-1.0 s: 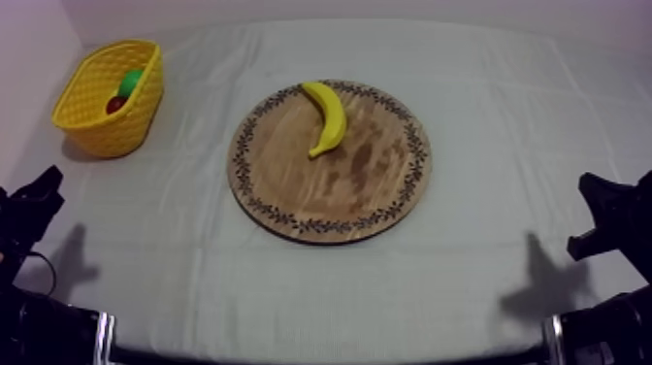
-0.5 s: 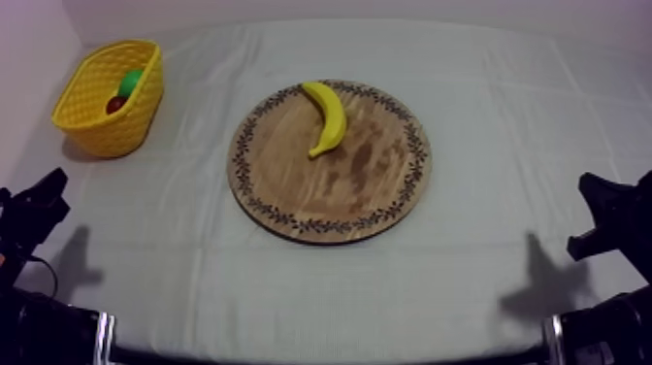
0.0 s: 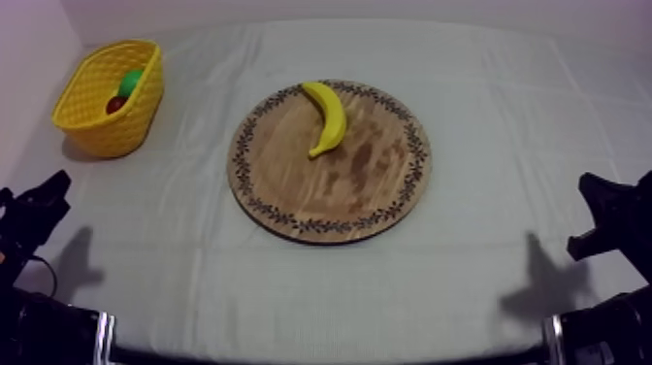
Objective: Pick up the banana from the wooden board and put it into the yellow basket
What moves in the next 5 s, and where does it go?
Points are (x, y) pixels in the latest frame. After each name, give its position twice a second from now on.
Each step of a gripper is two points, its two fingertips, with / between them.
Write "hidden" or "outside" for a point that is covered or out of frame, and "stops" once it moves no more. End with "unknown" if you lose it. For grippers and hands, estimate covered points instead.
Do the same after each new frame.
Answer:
robot's left gripper: (66, 178)/(66, 178) (56, 145)/(56, 145) (64, 40)/(64, 40) outside (259, 11)/(260, 11) (273, 46)/(295, 49) (275, 60)/(337, 62) (289, 91)/(348, 96) (301, 110)/(353, 116) (307, 121)/(344, 125) (318, 114)/(341, 115)

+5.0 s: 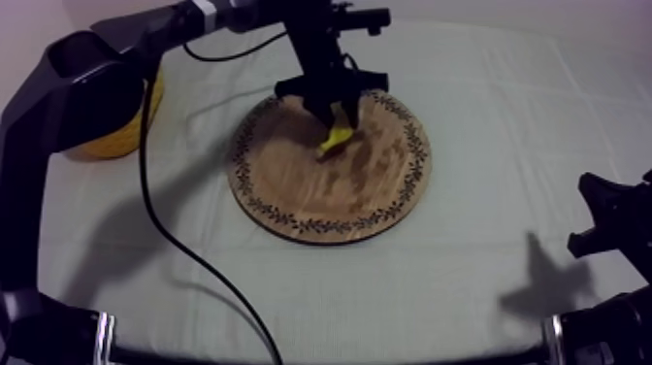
yellow banana: (337, 115) (320, 44) hidden (86, 14) (85, 64) (91, 107) (101, 112) stops
robot's left gripper: (318, 114)/(341, 115) (296, 42)/(322, 40) outside (70, 18)/(92, 11) (64, 58)/(94, 52) (30, 32)/(65, 19) (1, 28)/(7, 25) (13, 109)/(13, 109) (53, 184)/(53, 184) (54, 177)/(54, 177) (54, 177)/(54, 177)

